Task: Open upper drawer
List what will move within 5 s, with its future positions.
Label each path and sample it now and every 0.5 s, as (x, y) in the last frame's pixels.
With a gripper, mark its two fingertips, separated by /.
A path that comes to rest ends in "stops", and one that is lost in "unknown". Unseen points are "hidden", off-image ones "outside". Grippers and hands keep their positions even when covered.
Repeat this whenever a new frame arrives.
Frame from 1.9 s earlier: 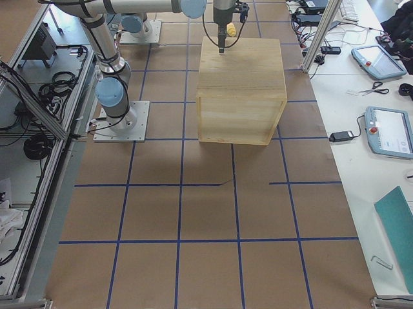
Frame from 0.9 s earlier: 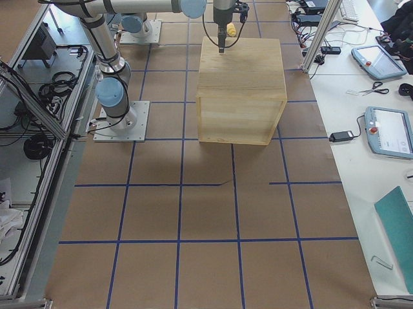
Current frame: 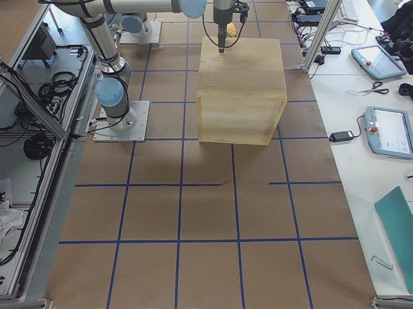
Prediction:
robot's left gripper: outside outside/(231, 3) (233, 9)/(236, 16) (234, 21)/(237, 29) (235, 26)/(237, 34) (234, 31)/(236, 39) (234, 36)/(236, 43) (234, 38)/(236, 46) (233, 41)/(235, 48) stops

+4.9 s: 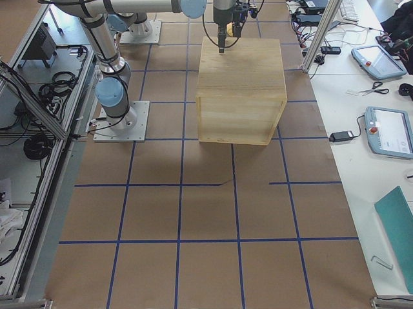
wooden upper drawer: hidden hidden hidden hidden hidden (241, 63) (241, 62) (241, 59) (241, 55) (241, 52) (241, 49)
robot's left gripper: (233, 43)/(235, 50) (233, 44)/(235, 52) (234, 45)/(236, 53) (235, 42)/(237, 50) (235, 39)/(237, 48) (235, 35)/(238, 44) (236, 33)/(238, 42) (237, 30)/(240, 40) (238, 27)/(241, 36) (238, 25)/(242, 34) (239, 22)/(243, 31)

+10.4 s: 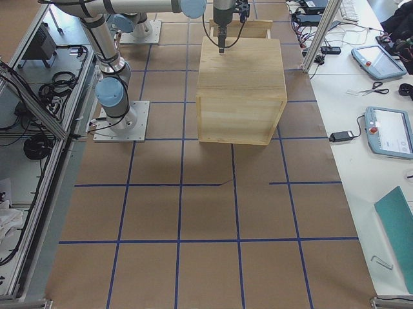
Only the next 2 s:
robot's left gripper: (240, 15)/(243, 24) (237, 6)/(241, 15) outside outside outside

